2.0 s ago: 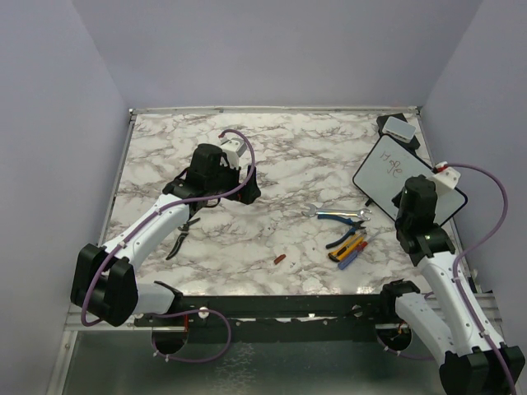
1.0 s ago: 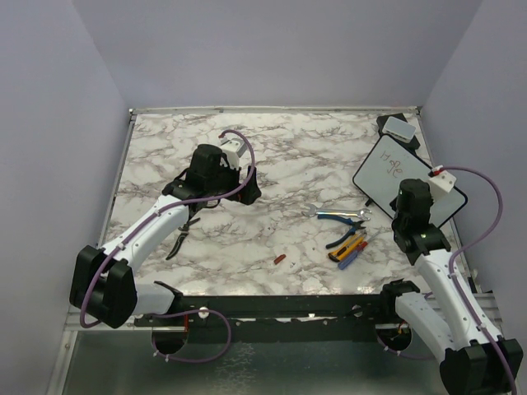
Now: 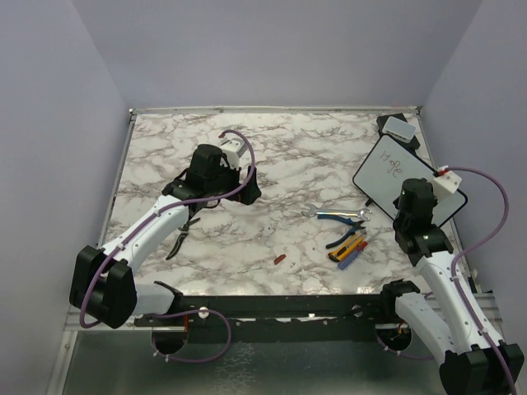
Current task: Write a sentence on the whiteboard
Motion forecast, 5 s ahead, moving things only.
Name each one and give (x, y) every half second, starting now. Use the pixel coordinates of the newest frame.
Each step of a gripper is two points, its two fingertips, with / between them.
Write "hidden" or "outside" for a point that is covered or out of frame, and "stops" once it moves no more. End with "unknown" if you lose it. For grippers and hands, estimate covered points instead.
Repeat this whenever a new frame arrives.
robot's right gripper: (412, 192)/(413, 193) (407, 197)/(408, 198) (412, 194)/(414, 195) (414, 195)/(415, 196) (416, 197)/(417, 198) (419, 195)/(420, 196) (416, 194)/(418, 195) (413, 198)/(414, 199) (419, 205)/(420, 206) (408, 194)/(409, 195) (407, 192)/(409, 193)

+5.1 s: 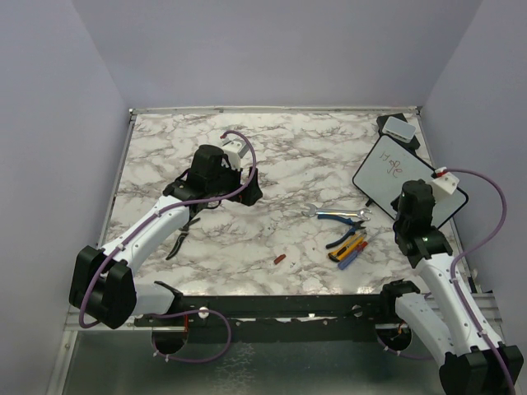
robot's right gripper: (408, 192)/(409, 193) (411, 191)/(412, 192) (411, 190)/(412, 191) (414, 189)/(415, 190) (415, 190)/(416, 191) (411, 190)/(413, 191) (412, 190)/(413, 191) (413, 190)/(414, 191) (412, 190)/(414, 191) (416, 192)/(418, 193) (419, 196)/(420, 197)

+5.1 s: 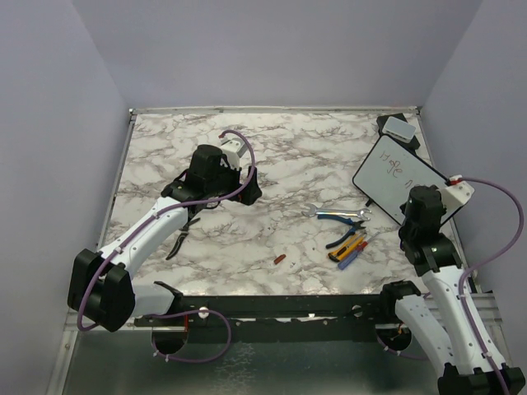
robot's right gripper: (420, 196)/(421, 197) (421, 196)/(422, 197) (421, 197)/(423, 198) (419, 200)/(421, 201) (418, 204)/(419, 206) (421, 205)/(422, 206) (425, 203)/(426, 204) (424, 202)/(425, 203) (425, 205)/(426, 206) (426, 206)/(427, 207) (430, 209)/(431, 210)

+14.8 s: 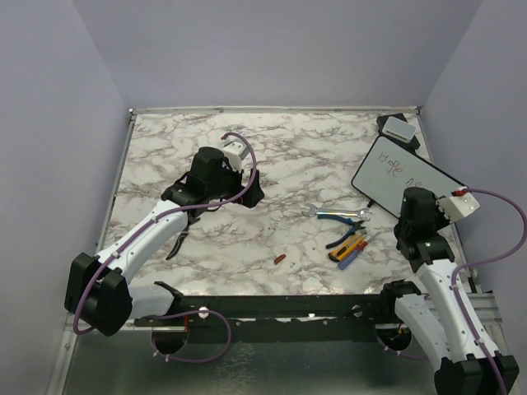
white marker pen: hidden hidden hidden hidden (414, 190) (390, 193) (387, 196) (385, 188) stops
robot's right gripper: (436, 209)/(437, 211) (439, 210)/(440, 211) (438, 208)/(439, 209) (434, 207)/(435, 208) (417, 193)/(418, 194) (394, 194)/(395, 195) (390, 199)/(391, 199) (388, 190)/(389, 191) stops

